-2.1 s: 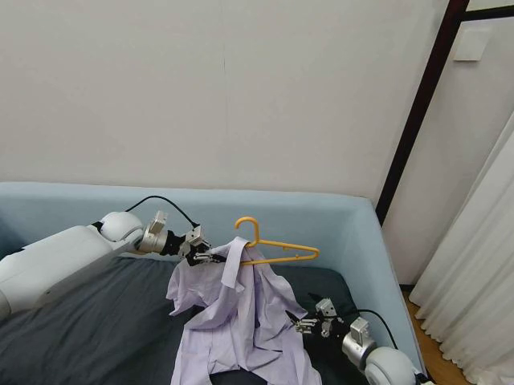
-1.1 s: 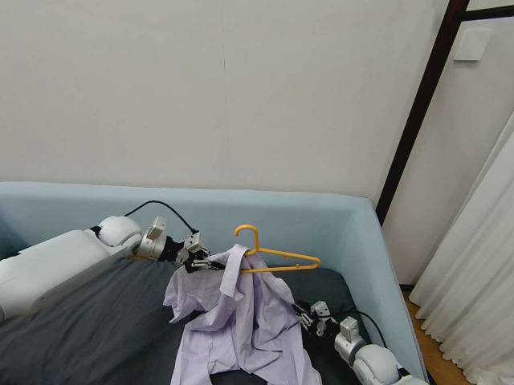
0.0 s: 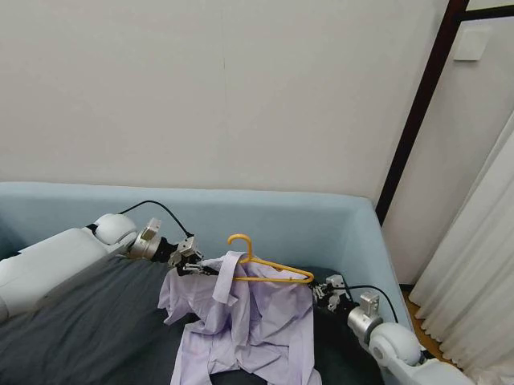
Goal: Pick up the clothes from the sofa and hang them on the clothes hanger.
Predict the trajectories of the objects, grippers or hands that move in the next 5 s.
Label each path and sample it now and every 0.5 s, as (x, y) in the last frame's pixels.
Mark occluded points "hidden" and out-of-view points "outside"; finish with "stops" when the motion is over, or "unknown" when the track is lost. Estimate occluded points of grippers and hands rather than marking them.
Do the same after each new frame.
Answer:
lavender shirt: (243, 320) (245, 315) (247, 307) (249, 296) (254, 280) (263, 275) (271, 271) (270, 271) (273, 274) (288, 283) (294, 287)
orange plastic hanger: (250, 265) (240, 265) (238, 259) (248, 242) (254, 211) (264, 206) (276, 199) (273, 198) (278, 202) (300, 213) (308, 219)
robot's left gripper: (212, 270) (203, 268) (199, 264) (217, 252) (216, 222) (225, 220) (235, 211) (232, 207) (235, 217) (259, 227) (265, 231)
robot's right gripper: (310, 280) (323, 257) (316, 241) (298, 239) (293, 253) (283, 276) (285, 291) (296, 280) (326, 247) (325, 249) (335, 250)

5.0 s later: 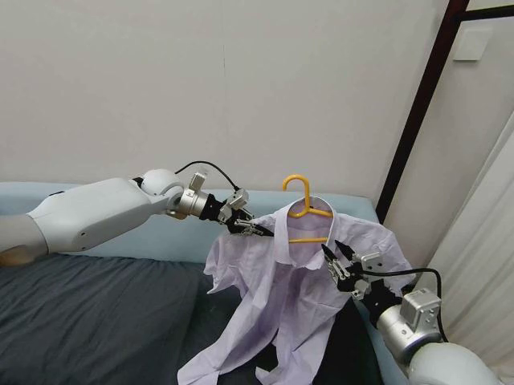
lavender shirt: (294, 287) (296, 289) (298, 290) (297, 294) (296, 297) (295, 300) (297, 309) (299, 314) (299, 312) (296, 302) (309, 291)
orange plastic hanger: (308, 219) (308, 223) (310, 226) (306, 230) (302, 234) (298, 238) (303, 251) (306, 259) (308, 257) (312, 241) (323, 223)
robot's left gripper: (265, 231) (266, 235) (268, 238) (263, 231) (247, 234) (253, 245) (260, 255) (260, 259) (261, 260) (260, 239) (252, 195)
robot's right gripper: (335, 250) (338, 248) (328, 256) (322, 260) (332, 239) (355, 248) (356, 271) (355, 278) (353, 283) (353, 271) (365, 242)

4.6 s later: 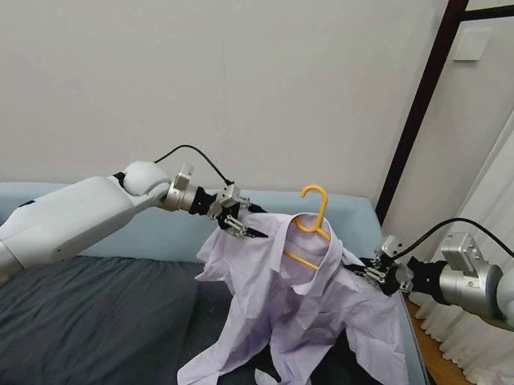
lavender shirt: (296, 300) (313, 288) (330, 277) (340, 269) (348, 261) (356, 250) (365, 237) (362, 241) stops
orange plastic hanger: (312, 237) (326, 219) (339, 200) (347, 189) (353, 180) (359, 166) (365, 152) (361, 155) stops
robot's left gripper: (259, 226) (254, 194) (271, 227) (293, 219) (299, 209) (311, 198) (307, 201) (317, 188) (322, 188) (320, 184) (314, 176)
robot's right gripper: (355, 267) (367, 238) (382, 227) (384, 222) (392, 212) (406, 190) (409, 182) (405, 186) stops

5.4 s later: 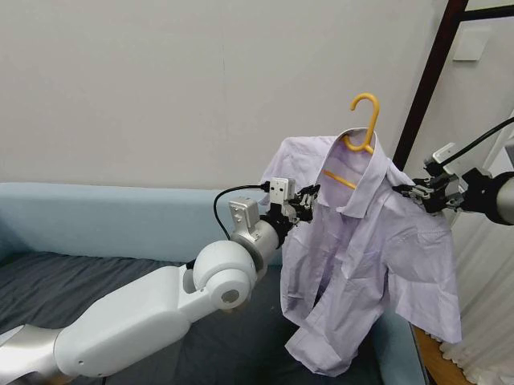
lavender shirt: (364, 243) (358, 248) (354, 249) (363, 227) (408, 191) (439, 195) (447, 198) (456, 182) (459, 153) (455, 139) (450, 139)
orange plastic hanger: (361, 156) (367, 169) (375, 175) (399, 149) (455, 109) (503, 101) (512, 97) (504, 81) (493, 59) (487, 44) (482, 42)
robot's left gripper: (311, 191) (242, 211) (189, 277) (169, 302) (167, 306) (173, 306) (176, 306) (176, 309) (172, 309) (164, 305) (162, 303)
robot's right gripper: (406, 185) (413, 194) (400, 216) (420, 180) (485, 142) outside outside outside outside outside (509, 55)

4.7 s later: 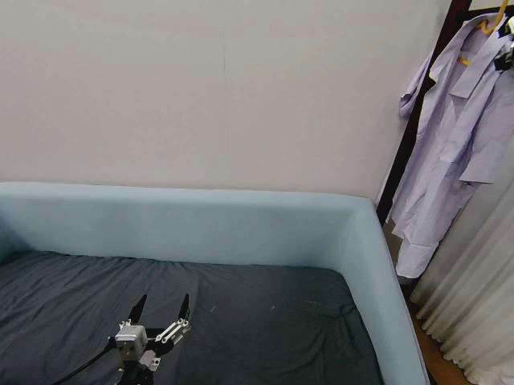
lavender shirt: (452, 138) (449, 139) (446, 140) (449, 142) (454, 143) (451, 146) (447, 150) (445, 155) (441, 157) stops
orange plastic hanger: (483, 42) (481, 43) (479, 44) (486, 46) (488, 48) (483, 48) (481, 50) (479, 53) (476, 51) (479, 54) (481, 57)
robot's left gripper: (162, 305) (162, 303) (162, 303) (168, 303) (170, 304) (167, 304) (168, 305) (165, 306) (165, 308) (163, 308) (175, 319)
robot's right gripper: outside (503, 58) (495, 68) outside outside (506, 71) (510, 77) (494, 83) (475, 75) (467, 54) (467, 172)

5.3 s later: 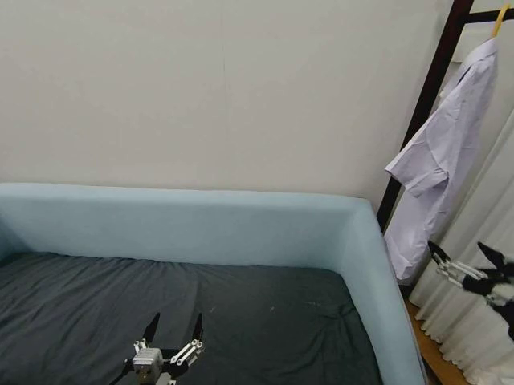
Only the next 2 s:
robot's right gripper: (462, 250) (468, 322) (450, 341) stops

